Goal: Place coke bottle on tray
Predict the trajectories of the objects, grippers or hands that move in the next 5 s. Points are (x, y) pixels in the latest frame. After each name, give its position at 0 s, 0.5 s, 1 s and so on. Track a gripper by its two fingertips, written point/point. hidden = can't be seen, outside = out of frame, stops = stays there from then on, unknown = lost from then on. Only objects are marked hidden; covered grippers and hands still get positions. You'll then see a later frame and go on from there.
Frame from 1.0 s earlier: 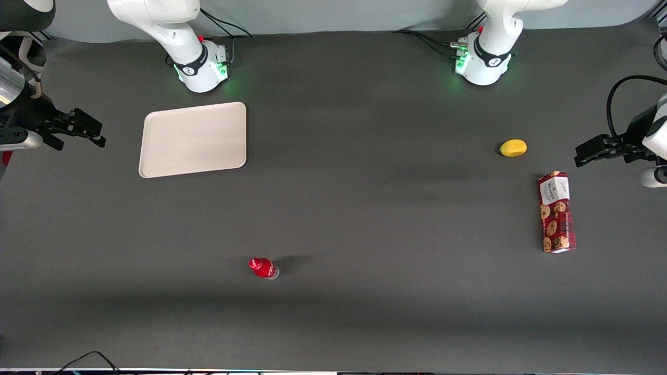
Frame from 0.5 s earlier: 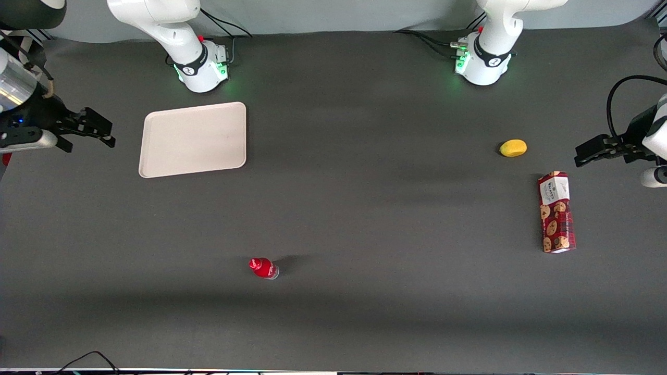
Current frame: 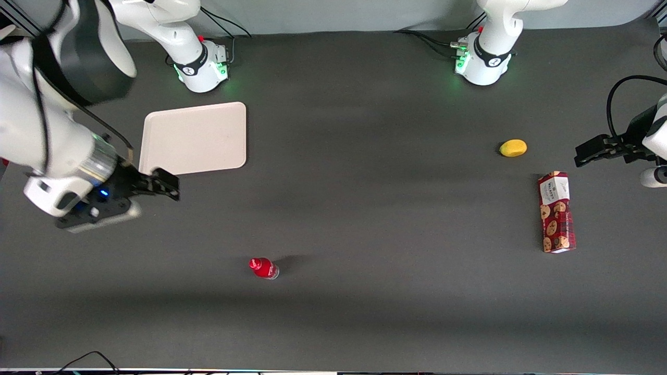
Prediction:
red coke bottle: (265, 269) (265, 269) (265, 269) (265, 269) (265, 269) (265, 269) (265, 269) (264, 268) (246, 254) (207, 226) (181, 188)
gripper: (138, 207)/(177, 197) (214, 246)/(250, 238) (236, 259)/(268, 253) (237, 266)/(268, 260) (240, 270)/(270, 266) (246, 269)/(271, 266) (250, 268)/(271, 265) (254, 268)/(268, 267) (238, 259)/(253, 257) (190, 231)/(205, 228) (163, 176)/(177, 172)

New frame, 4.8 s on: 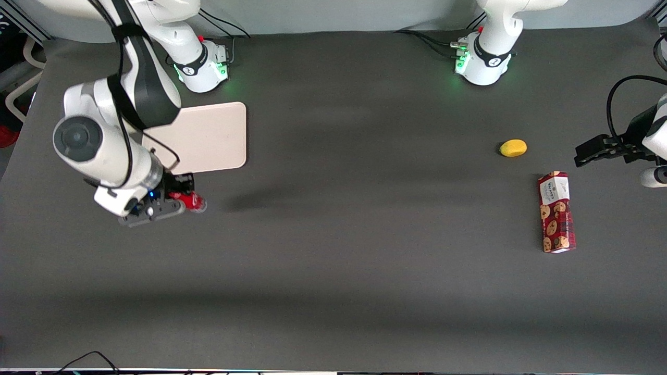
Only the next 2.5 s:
red coke bottle: (189, 201) (168, 169) (149, 143) (139, 140) (144, 141) (148, 140)
gripper: (173, 197)/(188, 193) (153, 153)/(166, 149) (130, 139)/(142, 135) (120, 136)/(131, 131) (126, 137)/(137, 133) (117, 139)/(140, 131)

